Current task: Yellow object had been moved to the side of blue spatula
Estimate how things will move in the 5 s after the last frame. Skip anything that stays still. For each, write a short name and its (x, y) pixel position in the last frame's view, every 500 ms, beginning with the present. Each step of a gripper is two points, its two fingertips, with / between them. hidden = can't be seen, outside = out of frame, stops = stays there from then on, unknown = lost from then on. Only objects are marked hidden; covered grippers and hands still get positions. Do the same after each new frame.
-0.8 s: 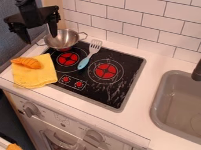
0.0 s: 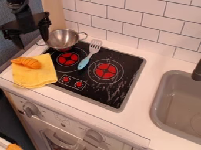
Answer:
orange toy shrimp: (27, 63) (27, 63) (28, 62) (28, 62) (42, 55) (61, 46) (80, 38) (92, 39) (99, 48) (104, 56) (102, 57)
yellow cloth: (34, 71) (34, 71) (34, 72) (30, 72) (31, 70) (34, 69) (37, 67) stops
black robot gripper: (23, 49)/(46, 41) (19, 59)/(42, 52) (21, 66)/(40, 59) (23, 67)/(36, 62) (38, 60)/(50, 56) (56, 51)/(69, 47) (74, 43)/(88, 38) (86, 44)/(99, 40) (93, 52)/(106, 49) (98, 59)/(112, 56) (93, 58)/(114, 54)

